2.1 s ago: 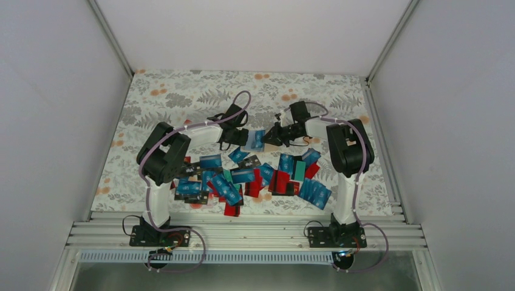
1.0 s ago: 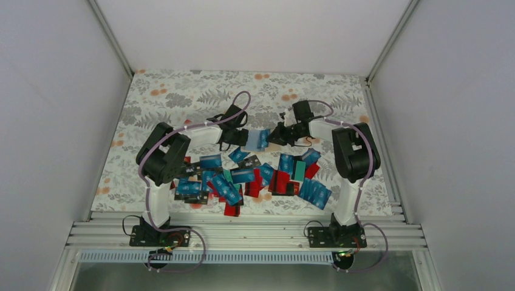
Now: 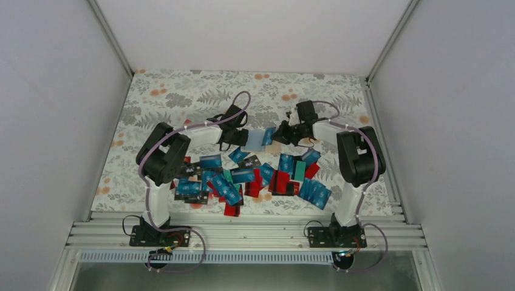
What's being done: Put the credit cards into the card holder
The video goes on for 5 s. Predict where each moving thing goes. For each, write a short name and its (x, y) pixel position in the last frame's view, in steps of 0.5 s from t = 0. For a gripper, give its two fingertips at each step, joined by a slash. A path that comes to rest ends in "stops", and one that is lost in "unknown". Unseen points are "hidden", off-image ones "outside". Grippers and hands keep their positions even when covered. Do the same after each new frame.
blue credit card: (268, 137) (269, 136) (266, 137) (265, 137) (264, 136) (264, 135) (264, 135) (263, 135) (260, 137) (257, 138) (256, 139)
robot's right gripper: (272, 137)/(273, 137) (273, 138)/(274, 139) (268, 138)/(269, 139) (268, 138)/(268, 139) (267, 137)/(268, 138) (267, 135)/(267, 135) (268, 135)/(268, 135) (266, 137)/(266, 138) (262, 138)/(263, 139) (259, 140)/(259, 141) (257, 141)/(258, 142)

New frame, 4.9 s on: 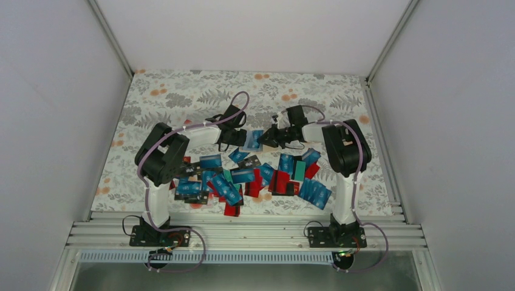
robot's left gripper: (239, 139)/(242, 140) (239, 139)/(242, 140) (239, 140)/(242, 140) (238, 139)/(241, 140) (238, 139)/(241, 140) (237, 140)/(240, 140) (233, 140)/(239, 141) (242, 140)/(249, 140) (246, 139)/(260, 141) (245, 143)/(260, 145) (239, 143)/(254, 145)

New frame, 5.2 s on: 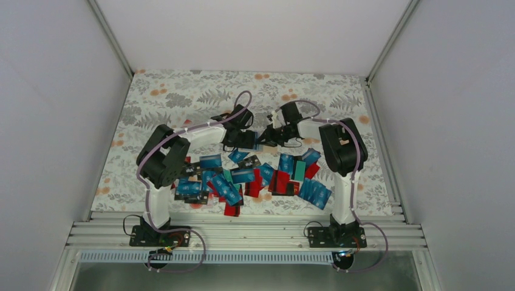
robot's left gripper: (240, 143)/(254, 144) (242, 142)/(254, 143) (243, 143)/(255, 144) (246, 142)/(255, 143) (248, 140)/(257, 141) (251, 138)/(260, 139) (265, 136)/(274, 138) (266, 141)/(279, 144) (235, 163)/(249, 166) (232, 165)/(250, 176) (234, 168)/(251, 183)
robot's right gripper: (257, 142)/(257, 142) (257, 143)/(257, 143) (256, 143)/(257, 143) (256, 143)/(257, 143) (257, 142)/(258, 142) (263, 140)/(263, 140) (284, 141)/(284, 142) (286, 133)/(288, 133) (265, 151)/(268, 151) (265, 156)/(270, 156) (267, 155)/(272, 155)

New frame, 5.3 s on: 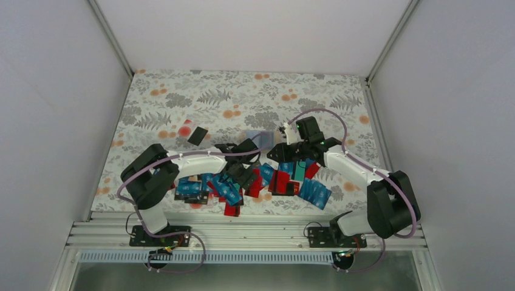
blue credit card: hidden hidden hidden (244, 180) hidden hidden hidden hidden (259, 154) (263, 150) (264, 150)
robot's left gripper: (233, 168)/(250, 182) (236, 170)/(250, 181) (241, 177)/(254, 183) (238, 175)/(254, 184) (245, 178)/(256, 184) (245, 178)/(256, 185) (246, 168)/(257, 173) (252, 156)/(264, 161) (252, 155)/(263, 159) (257, 154)/(268, 158) (257, 153)/(268, 156)

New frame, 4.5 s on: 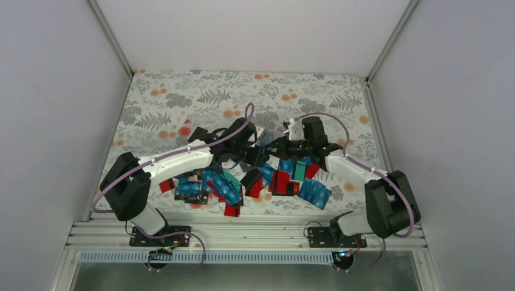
blue credit card: (264, 150) (264, 150) (257, 143) (251, 139) (249, 142) (249, 144) (248, 142) (249, 134) (249, 130) (254, 130) (264, 133)
robot's left gripper: (257, 154)/(268, 158) (257, 153)/(268, 156) (237, 143)/(256, 147) (232, 135)/(244, 141) (239, 137)/(244, 142) (242, 140)/(244, 142) (244, 141)/(245, 141) (243, 130)/(243, 130) (244, 128)/(244, 128) (239, 127)/(242, 128) (226, 138)/(244, 140)
robot's right gripper: (263, 149)/(265, 150) (264, 149)/(264, 149) (260, 139)/(260, 139) (256, 136)/(256, 136) (253, 140)/(253, 140) (252, 142)/(252, 142) (252, 141)/(252, 139) (251, 137)/(252, 135) (251, 132)/(251, 131) (252, 130)/(253, 129) (272, 132)/(272, 132)

